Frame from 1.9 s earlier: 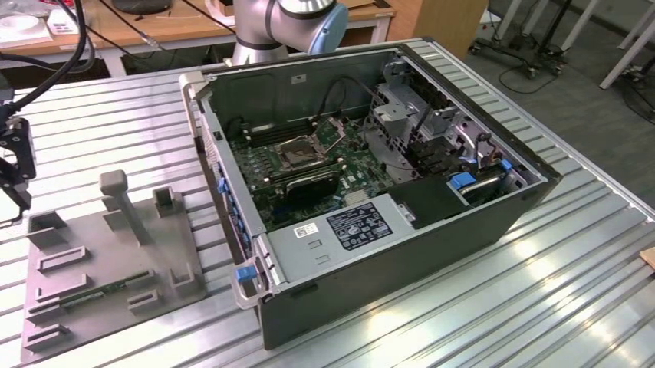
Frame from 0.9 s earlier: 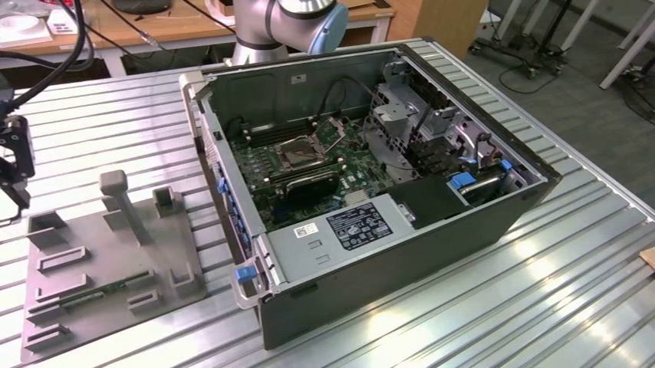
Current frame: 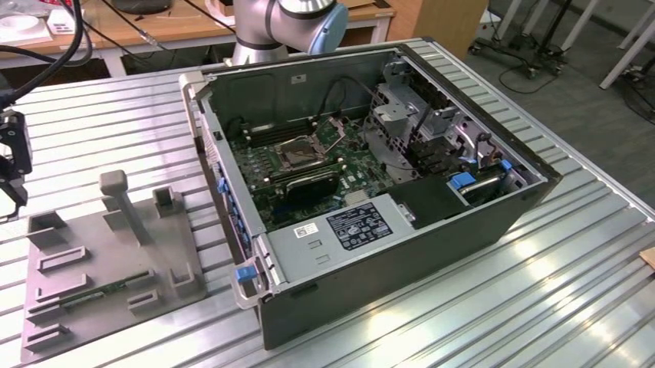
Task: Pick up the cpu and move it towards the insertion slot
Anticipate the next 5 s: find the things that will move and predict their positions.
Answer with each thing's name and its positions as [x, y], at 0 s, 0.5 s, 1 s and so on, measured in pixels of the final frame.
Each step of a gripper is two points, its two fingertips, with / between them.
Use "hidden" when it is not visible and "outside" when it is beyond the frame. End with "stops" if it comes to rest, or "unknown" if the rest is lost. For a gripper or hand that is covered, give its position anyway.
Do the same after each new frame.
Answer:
square silver CPU: [0, 211] [0, 210] [0, 209] [0, 207] [0, 204] [0, 201] [0, 200] [0, 200] stops
black two-finger gripper: [0, 219]/[23, 204] [0, 218]/[22, 204] [0, 217]/[21, 203] [0, 215]/[19, 201] [0, 212]/[16, 198] [0, 210]/[14, 195] [0, 209]/[13, 194] [0, 208]/[16, 194] [0, 207]/[21, 192] [0, 205]/[27, 191] [0, 203]/[34, 189]

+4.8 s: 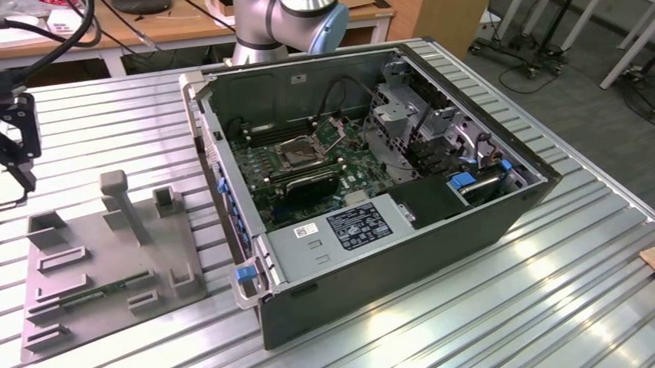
square silver CPU: [0, 195] [3, 195] [7, 194] [12, 193] [15, 193] [18, 192] stops
black two-finger gripper: [0, 203]/[32, 189] [0, 203]/[38, 188] [0, 202]/[43, 188] [0, 201]/[47, 187] [0, 200]/[49, 186] [0, 199]/[52, 185] stops

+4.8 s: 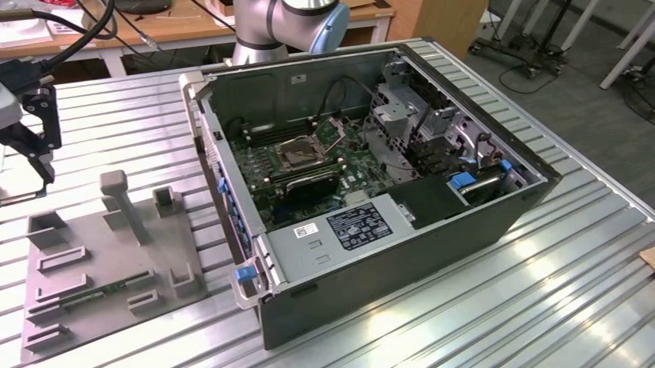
square silver CPU: [16, 188] [19, 187] [22, 187] [25, 186] [28, 186] [32, 185] [34, 184] [37, 184] [39, 184] stops
black two-finger gripper: [0, 195]/[50, 181] [0, 195]/[53, 180] [0, 194]/[56, 180] [0, 193]/[59, 179] [2, 193]/[62, 178] [4, 192]/[65, 178] [7, 192]/[67, 177] [9, 191]/[69, 177] [11, 191]/[71, 176] stops

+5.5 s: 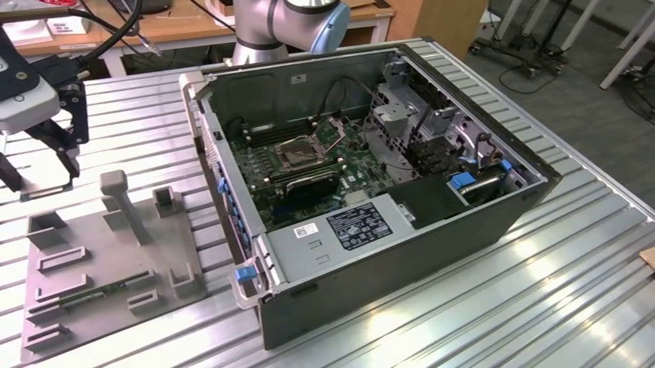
square silver CPU: [43, 182] [42, 181] [42, 181] [43, 181] [45, 181] [46, 180] [48, 179] [51, 179] [54, 178] stops
black two-finger gripper: [15, 189]/[76, 175] [15, 188]/[75, 174] [15, 188]/[75, 174] [16, 188]/[76, 174] [17, 188]/[77, 174] [18, 187]/[79, 173] [21, 187]/[81, 172] [25, 186]/[84, 172] [28, 185]/[86, 171] stops

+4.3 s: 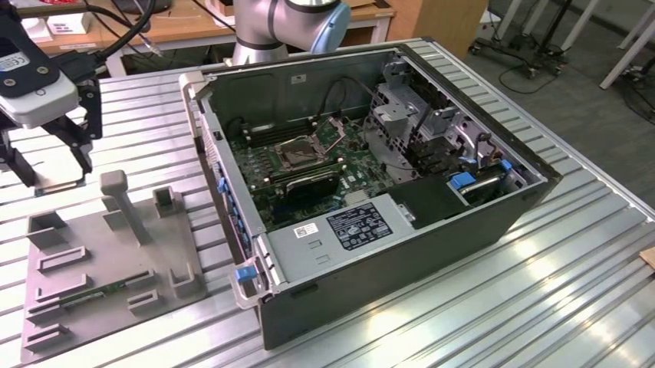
square silver CPU: [56, 178] [57, 178] [58, 177] [59, 177] [59, 176] [58, 175] [58, 174] [59, 173] [63, 172] [69, 171] [75, 170]
black two-finger gripper: [30, 185]/[88, 171] [31, 185]/[89, 170] [32, 184]/[90, 170] [33, 184]/[91, 170] [33, 183]/[90, 169] [32, 182]/[90, 168] [31, 181]/[89, 167] [32, 180]/[91, 167] [36, 179]/[94, 166] [42, 178]/[100, 165] [48, 177]/[105, 164]

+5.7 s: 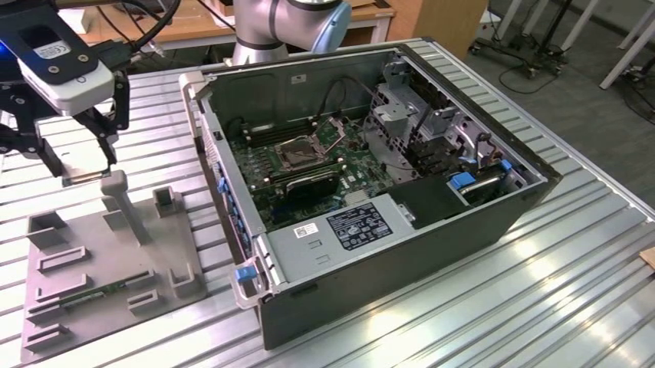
square silver CPU: [84, 168] [88, 166] [92, 165] [95, 165] [99, 163] [103, 163] [105, 162] [108, 160] stops
black two-finger gripper: [58, 175]/[114, 162] [63, 174]/[117, 161] [67, 173]/[121, 160] [70, 172]/[124, 160] [74, 171]/[128, 158] [78, 170]/[130, 158] [81, 169]/[133, 157] [83, 169]/[135, 156] stops

